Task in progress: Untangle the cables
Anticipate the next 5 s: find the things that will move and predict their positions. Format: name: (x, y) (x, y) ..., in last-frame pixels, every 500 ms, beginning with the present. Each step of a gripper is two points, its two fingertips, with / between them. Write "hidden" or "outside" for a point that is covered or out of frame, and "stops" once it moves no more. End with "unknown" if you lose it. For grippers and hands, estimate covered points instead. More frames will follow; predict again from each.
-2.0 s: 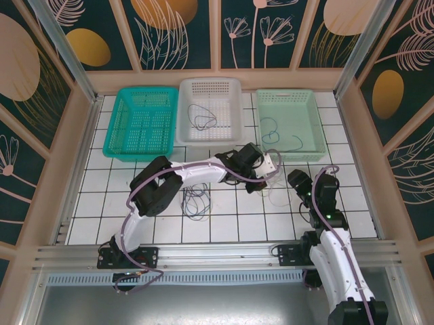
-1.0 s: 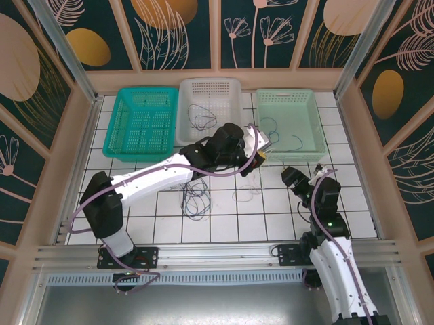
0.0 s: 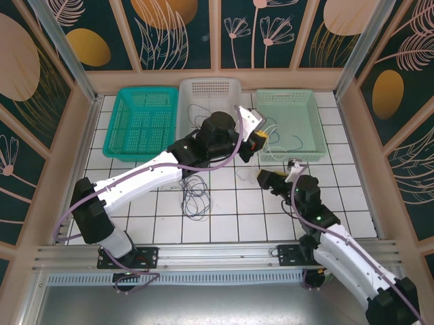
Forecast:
white cable: (267, 147) (267, 141) (270, 133) (264, 127) (270, 135) (268, 134) (269, 137) (267, 131) (233, 101) (170, 83) (161, 93)
white cable: (247, 172) (252, 168) (260, 159) (244, 156) (258, 167) (250, 169) (254, 169) (255, 173) (261, 184) (263, 190) (263, 189)
robot's left gripper: (266, 136)/(266, 136) (270, 131)/(270, 131) (263, 115)/(263, 115) (260, 112)/(260, 112) (262, 114)/(262, 114) (263, 115)/(263, 115) (265, 117)/(265, 117) (257, 110)/(257, 110) (220, 80)/(220, 80) (175, 59)/(175, 59) (150, 58)/(150, 58)
robot's right gripper: (260, 170)/(273, 173) (253, 167)/(264, 169) (267, 175)/(270, 176) (265, 181)/(277, 185) (255, 174)/(271, 176) (250, 172)/(265, 171) (245, 170)/(259, 169) (251, 169)/(251, 169) (258, 185)/(258, 185) (263, 192)/(264, 192) (262, 192)/(262, 192)

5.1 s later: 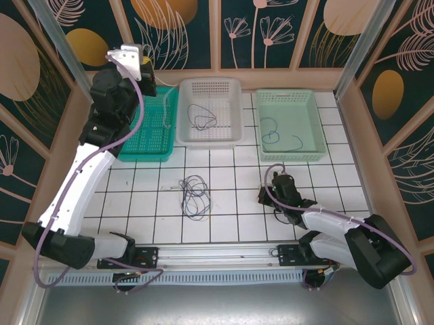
white cable: (159, 95) (144, 105) (147, 115) (149, 126) (152, 136) stops
white cable: (263, 189) (263, 189) (259, 177) (255, 166) (251, 154) (238, 149) (238, 145) (238, 143) (237, 145) (232, 155) (222, 143)
robot's left gripper: (145, 59)/(145, 59) (134, 78)/(134, 78) (141, 110)/(145, 109) (132, 127)/(153, 120) (154, 119)/(177, 119) (212, 119)/(223, 130) (223, 130)/(231, 139) (232, 137)/(239, 144) (234, 143)/(234, 143) (232, 152)/(232, 152) (228, 141)/(228, 141)
robot's right gripper: (261, 191)/(262, 191) (261, 190)/(261, 190) (259, 181)/(260, 181) (251, 166)/(252, 166) (241, 155)/(242, 155) (229, 150)/(230, 150) (235, 148)/(235, 148) (235, 148)/(236, 148) (240, 148)/(240, 148) (251, 144)/(253, 143) (247, 142)/(266, 139)

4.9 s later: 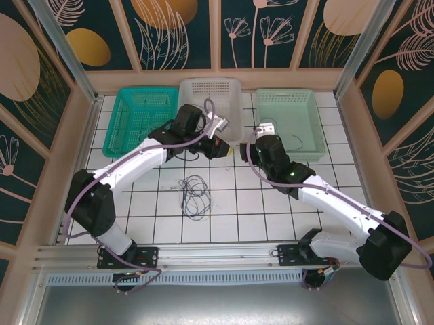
white cable: (231, 155) (185, 110) (151, 121) (151, 135) (153, 138) (155, 140) hidden hidden hidden (155, 140) (155, 140)
black cable: (195, 194) (195, 194) (195, 194) (195, 194) (195, 194) (194, 191) (193, 185) (203, 169) (216, 154) (217, 150) (220, 133)
blue cable: (195, 201) (195, 201) (195, 201) (195, 201) (195, 201) (195, 200) (195, 198) (196, 194) (213, 187) (212, 186) (212, 183)
black cable: (197, 198) (197, 198) (197, 198) (197, 198) (197, 198) (197, 198) (197, 196) (198, 192) (216, 187) (215, 186) (216, 182)
white cable: (200, 202) (200, 202) (200, 202) (200, 202) (200, 202) (200, 202) (200, 200) (199, 196) (212, 189) (211, 188) (212, 185)
robot's left gripper: (231, 150)/(231, 150) (181, 99)/(181, 99) (142, 110)/(142, 110) (135, 125)/(145, 120) (128, 138)/(147, 129) (128, 138)/(148, 129) (150, 133)/(168, 132) (169, 130)/(183, 139) (180, 132)/(192, 143) (198, 143)/(208, 154) (213, 154)/(222, 164)
robot's right gripper: (246, 143)/(264, 141) (256, 141)/(277, 141) (239, 157)/(254, 155) (209, 182)/(221, 176) (187, 186)/(197, 181) (189, 185)/(189, 185) (193, 170)/(193, 170) (213, 148)/(213, 148) (220, 129)/(220, 129) (221, 123)/(221, 123) (225, 105)/(225, 105)

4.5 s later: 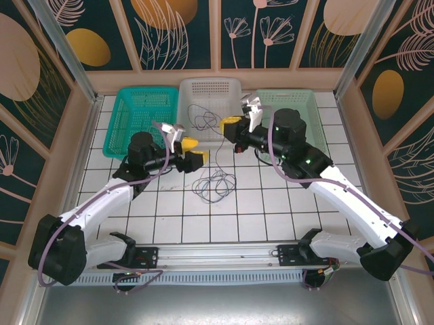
black cable: (217, 150) (220, 133) (223, 116) (228, 95) (239, 78) (255, 71) (277, 81) (247, 89) (223, 81) (219, 95) (215, 110)
robot's left gripper: (198, 143)/(208, 154) (213, 154)/(222, 164) (217, 168)/(226, 175) (218, 172)/(227, 178) (217, 171)/(227, 177) (214, 173)/(224, 179) (211, 171)/(222, 177) (209, 142)/(224, 153) (198, 119)/(219, 130) (190, 127)/(212, 135) (184, 132)/(206, 140)
robot's right gripper: (221, 123)/(221, 123) (225, 106)/(225, 105) (229, 90)/(229, 89) (237, 59)/(237, 59) (259, 27)/(260, 27) (277, 15)/(277, 15) (314, 6)/(314, 6) (253, 43)/(254, 43) (234, 30)/(234, 30) (223, 35)/(223, 35) (214, 52)/(215, 52)

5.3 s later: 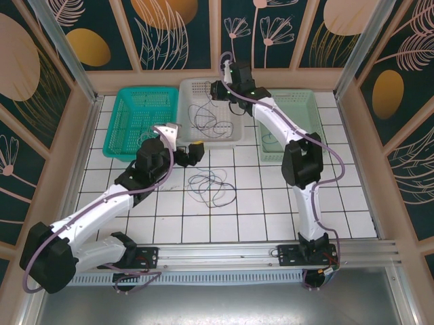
blue cable: (206, 181) (206, 181) (206, 181) (206, 181) (206, 173) (209, 159) (233, 129) (260, 108) (273, 114) (277, 120) (274, 132)
robot's left gripper: (178, 135)/(201, 142) (182, 143)/(204, 149) (186, 171)/(203, 179) (190, 179)/(201, 183) (200, 174)/(200, 175) (206, 151)/(206, 151) (214, 123)/(214, 123) (251, 96)/(251, 96) (269, 103)/(269, 103) (274, 105)/(274, 105) (266, 110)/(277, 111)
robot's right gripper: (212, 88)/(212, 88) (212, 91)/(231, 94) (229, 110)/(243, 111) (239, 122)/(252, 124) (240, 134)/(254, 135) (219, 163)/(235, 158) (226, 161)/(243, 156) (253, 173)/(269, 175) (257, 178)/(271, 182) (258, 177)/(271, 182) (261, 181)/(275, 187)

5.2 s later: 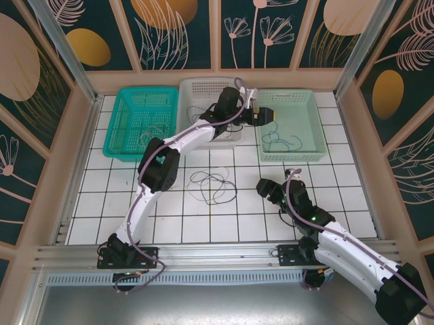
black cable: (214, 187) (214, 187) (214, 187) (214, 187) (214, 187) (215, 187) (214, 183) (216, 175) stops
robot's left gripper: (261, 113)/(274, 114) (240, 108)/(256, 115) (198, 138)/(215, 142) (191, 149)/(209, 150) (184, 150)/(202, 150) (182, 150)/(200, 150) (182, 150)/(200, 150) (189, 149)/(205, 151) (202, 155)/(213, 155) (212, 155)/(216, 151) (219, 146)/(219, 144)
robot's right gripper: (261, 181)/(275, 187) (248, 180)/(264, 183) (228, 175)/(240, 173) (219, 175)/(228, 170) (217, 177)/(225, 172) (218, 178)/(223, 175) (219, 168)/(219, 168) (225, 163)/(226, 162) (227, 162)/(228, 162) (224, 159)/(225, 159) (224, 164)/(225, 164)

